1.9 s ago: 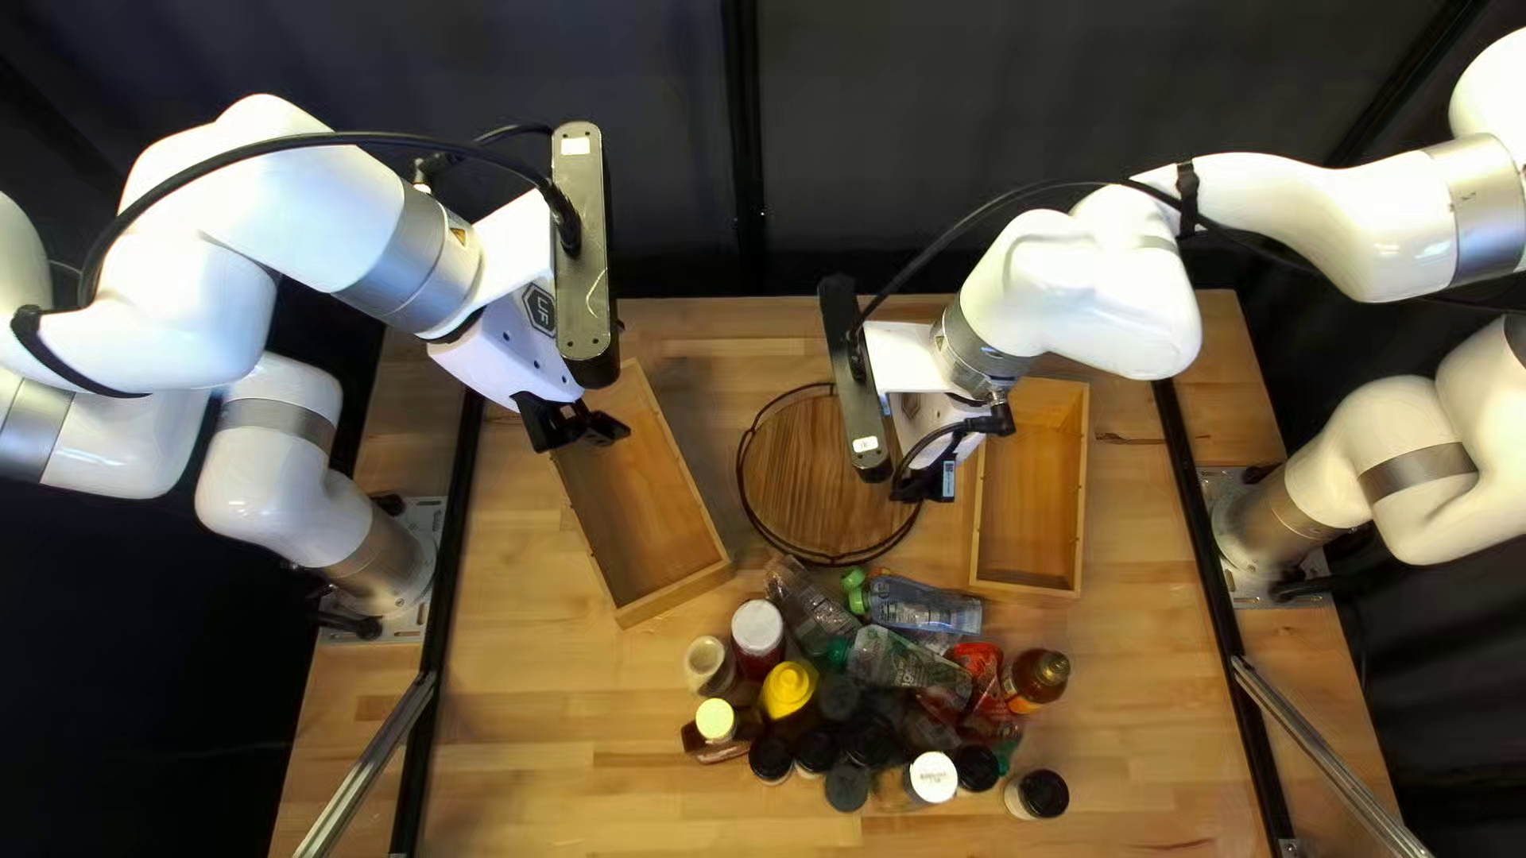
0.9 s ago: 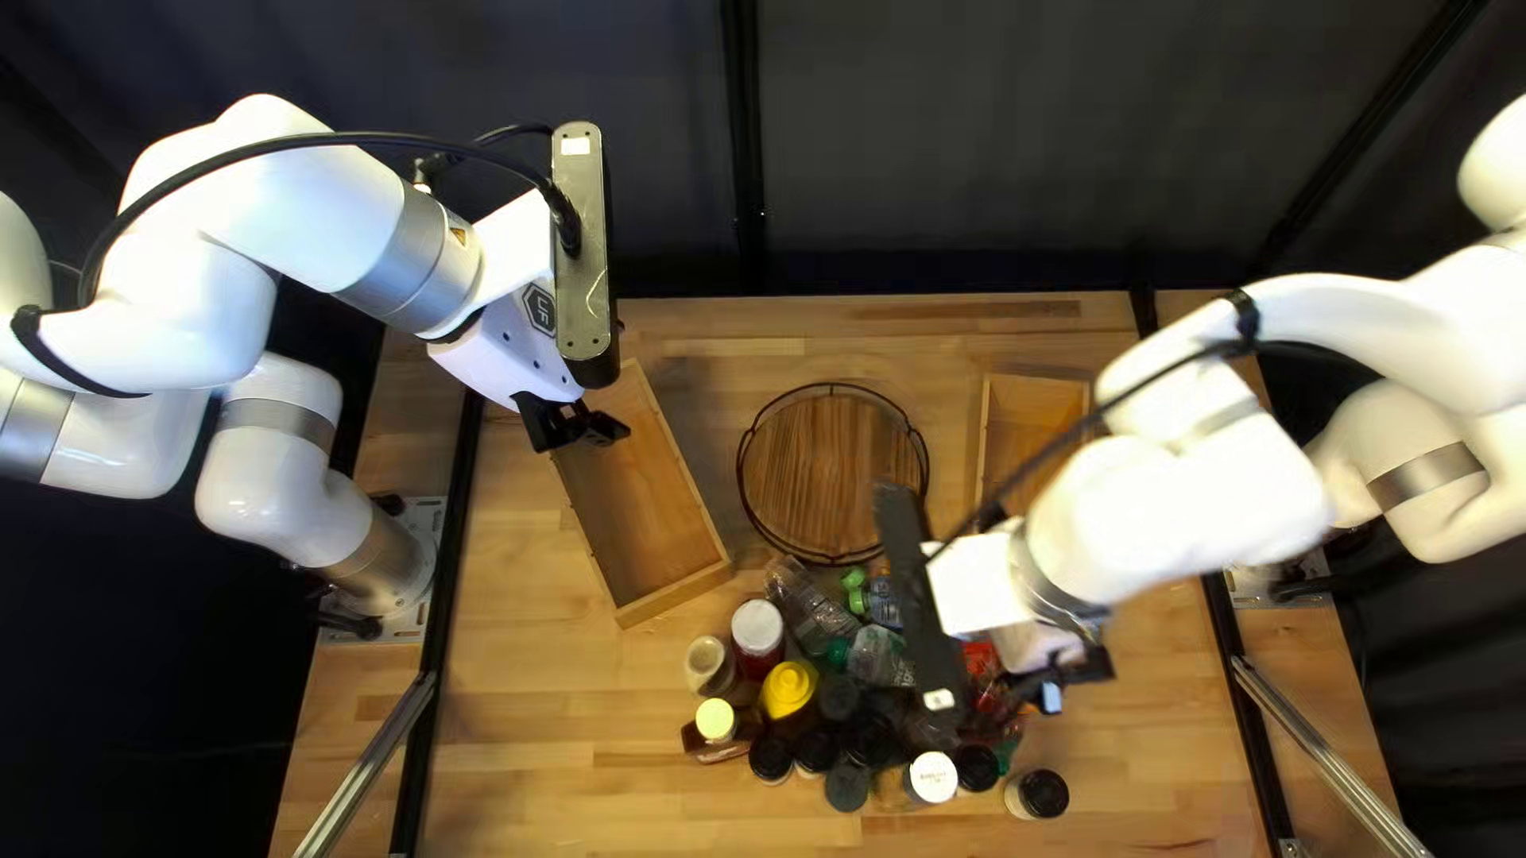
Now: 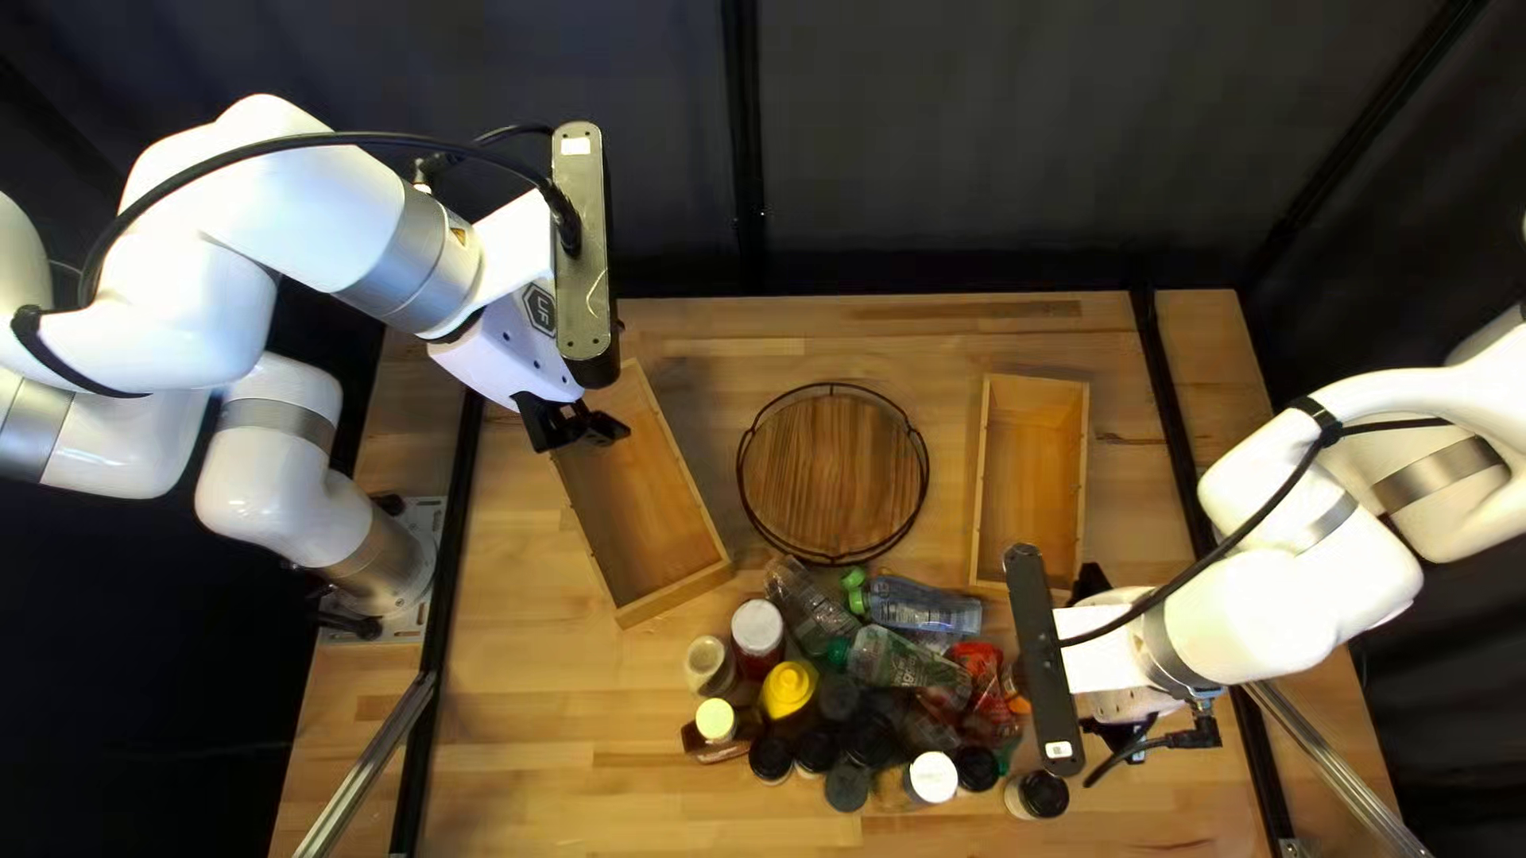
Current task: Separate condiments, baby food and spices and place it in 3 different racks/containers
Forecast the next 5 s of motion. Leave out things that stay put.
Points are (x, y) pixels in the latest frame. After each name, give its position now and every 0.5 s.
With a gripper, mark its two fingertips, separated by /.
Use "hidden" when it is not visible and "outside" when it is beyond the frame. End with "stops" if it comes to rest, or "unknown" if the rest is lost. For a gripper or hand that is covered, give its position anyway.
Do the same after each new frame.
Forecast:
sauce bottle with orange label: (1032, 682) (1032, 682) hidden (1037, 670) (975, 586) (911, 498) (851, 415) (833, 415) stops
robot's right gripper: (1081, 713)/(1059, 617) (1076, 712)/(1058, 624) (1048, 672)/(1047, 667) (1064, 662)/(1063, 661) (1022, 583)/(1022, 582) (929, 465)/(929, 465) (861, 387)/(861, 386) (835, 389)/(835, 387) (832, 418)/(839, 359) (860, 454)/(862, 377) (966, 631)/(944, 535)

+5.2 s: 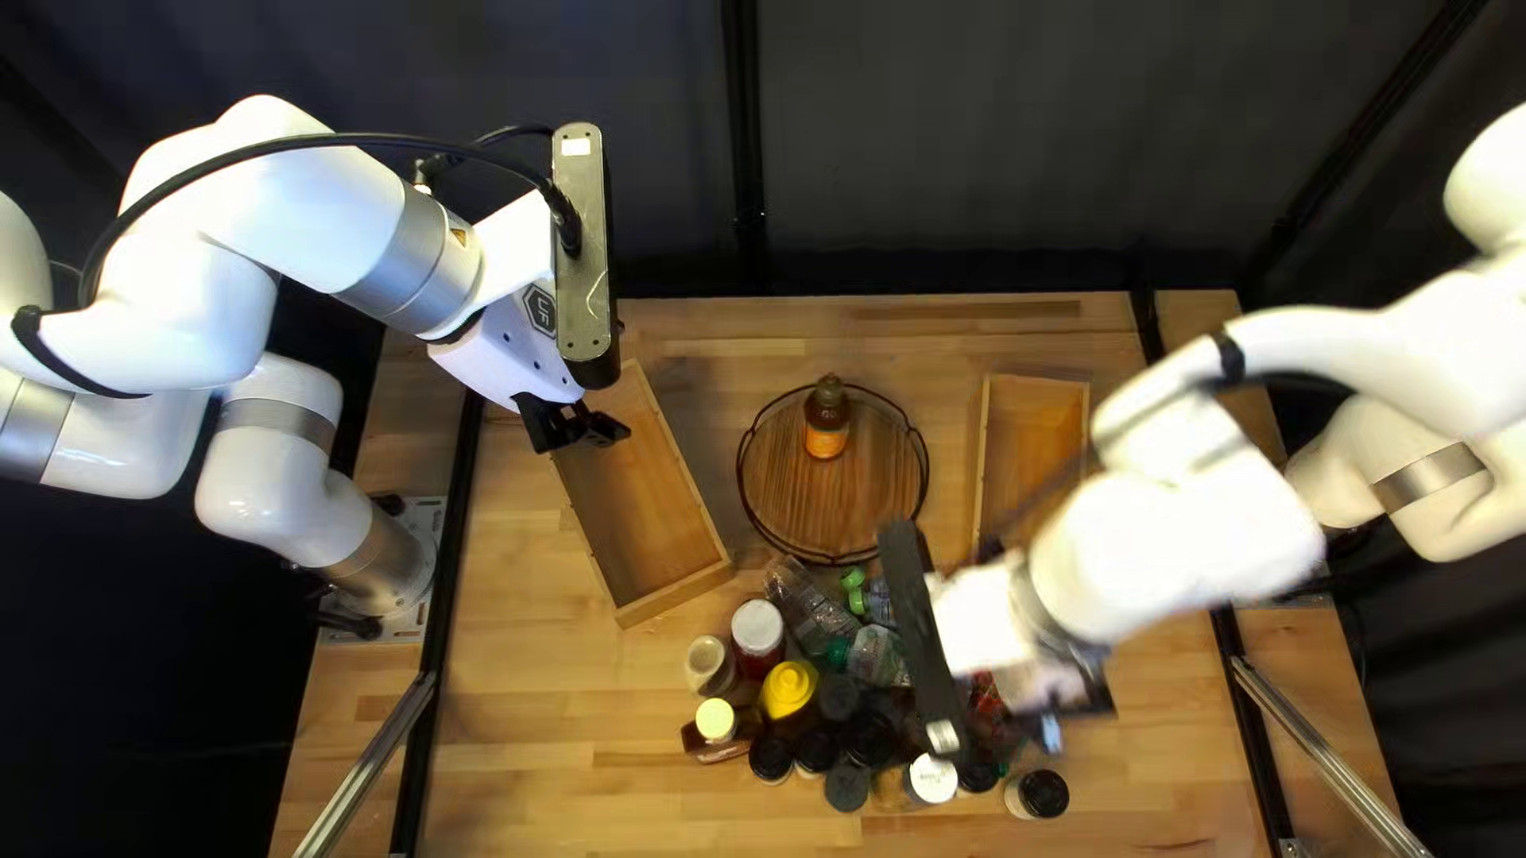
black-lidded spice jar with white label: (1035, 796) hidden hidden hidden hidden hidden hidden hidden (1013, 443) stops
robot's right gripper: (1011, 716)/(981, 615) (1078, 841)/(1045, 735) (1069, 852)/(1041, 751) (1057, 849)/(1033, 750) (1039, 792)/(1039, 791) (1060, 751)/(1060, 750) (1071, 527)/(1071, 525) (1033, 448)/(1033, 446) (1023, 439)/(1023, 435) (1014, 473)/(1016, 404) (1041, 564)/(1033, 478)

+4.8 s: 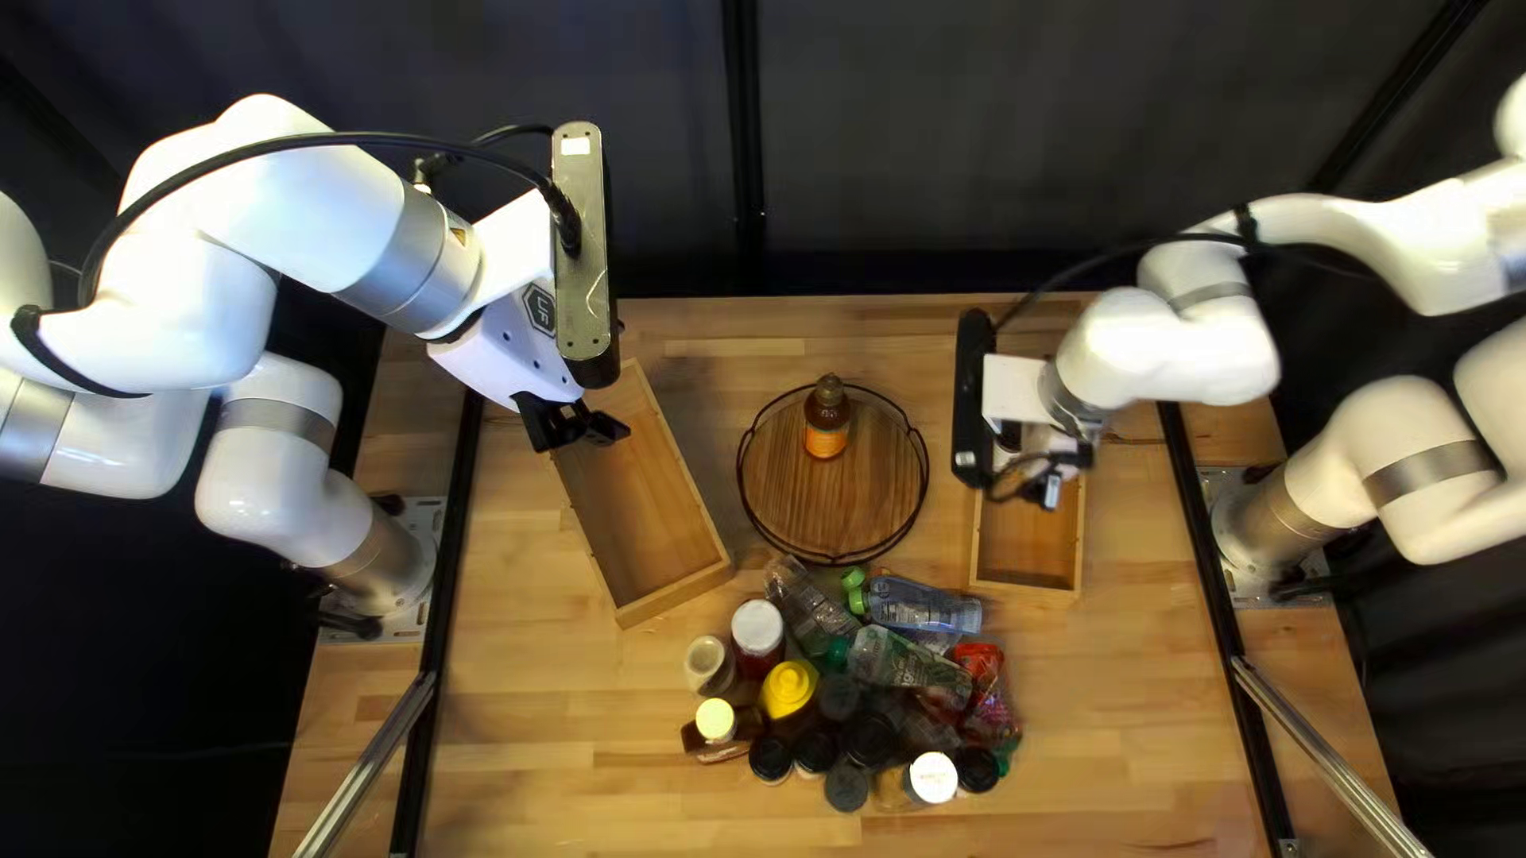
black-lidded jar of pale spice: (973, 767) (973, 767) hidden hidden hidden hidden (1042, 586) hidden (1052, 486) (1052, 454) (1052, 435)
robot's right gripper: (1028, 490)/(1028, 415) (1026, 684)/(1005, 589) (1015, 809)/(986, 710) (996, 810)/(973, 715) (979, 766)/(979, 766) (1020, 733)/(1020, 733) (1047, 589)/(1047, 589) (1041, 497)/(1041, 496) (1063, 471)/(1063, 470) (1061, 436)/(1061, 434) (1060, 418)/(1062, 413)

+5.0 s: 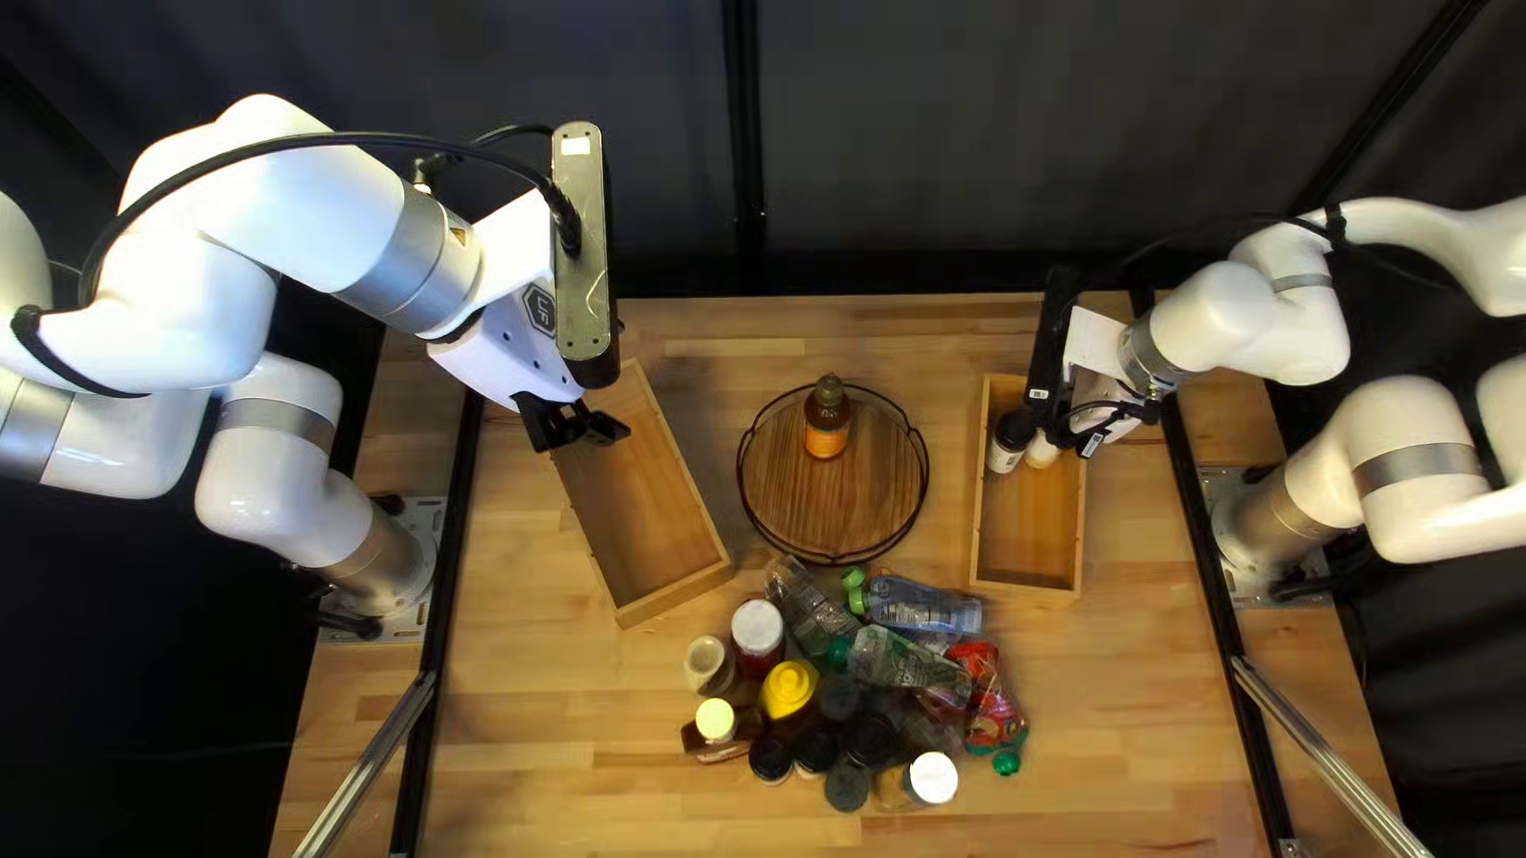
blue jar with white lid: (928, 779) (928, 779) (928, 779) (928, 779) (928, 779) hidden hidden hidden hidden hidden (920, 417)
robot's right gripper: (1060, 419)/(1061, 414) (1059, 433)/(1069, 381) (1050, 454)/(1060, 384) (1021, 631)/(1011, 540) (1026, 760)/(1022, 663) (999, 803)/(990, 693) (965, 832)/(937, 724) (932, 776)/(932, 775) (994, 754)/(994, 754) (985, 544)/(985, 544) (931, 413)/(931, 412)

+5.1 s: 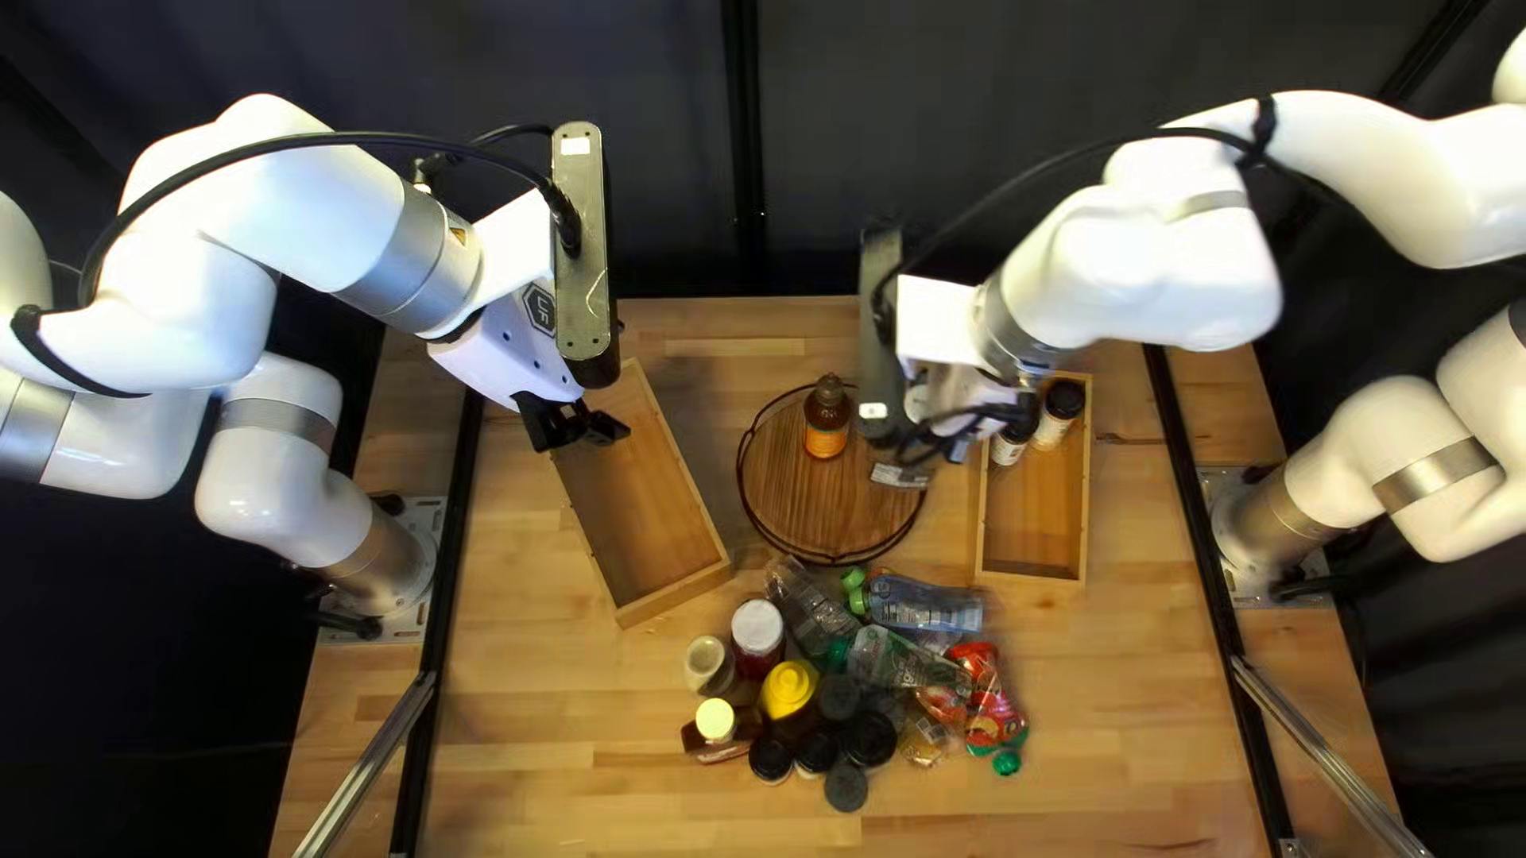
blue jar with white lid: (920, 417) (906, 425) (892, 434) (885, 439) stops
small grey sauce packet: (899, 477) (886, 485) (873, 493) stops
robot's right gripper: (922, 406)/(922, 405) (897, 402)/(897, 401) (884, 424)/(884, 421) (877, 451)/(882, 406) (877, 466)/(886, 386) (900, 506)/(902, 410) (898, 721)/(858, 618) (906, 804)/(839, 721) (902, 798)/(842, 717) (902, 786)/(847, 706) (871, 745)/(870, 743)

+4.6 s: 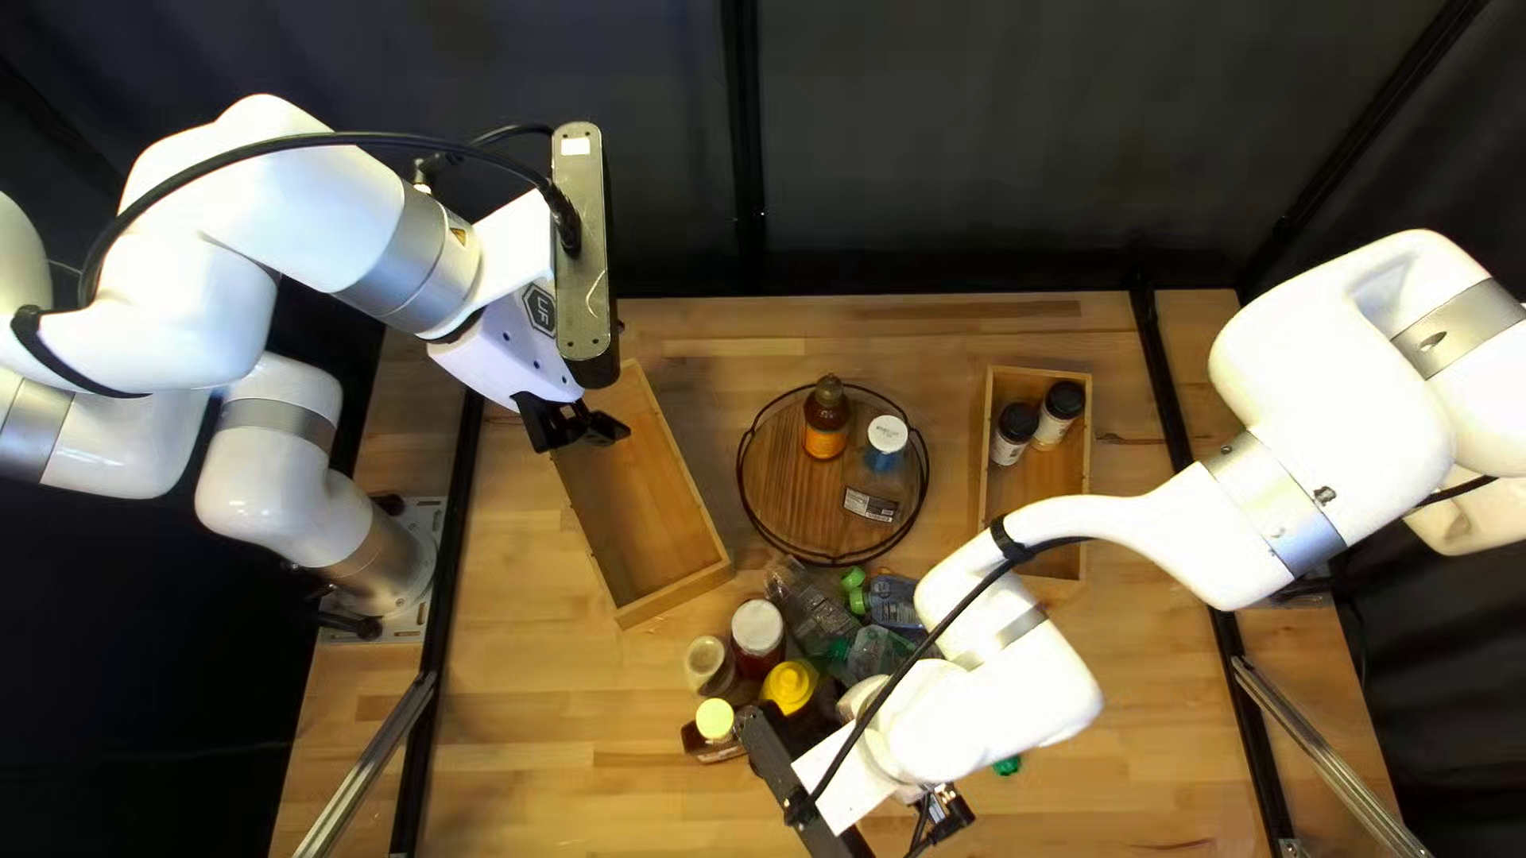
robot's right gripper: (901, 783)/(848, 703) (873, 745)/(872, 742) (923, 684)/(923, 682) (1007, 533)/(1007, 532) (1057, 482)/(1057, 481) (1064, 454)/(1063, 451) (1056, 465)/(1055, 399) (1051, 498)/(1045, 420) (1002, 658)/(973, 568) (937, 720)/(893, 634) (882, 723)/(839, 641)

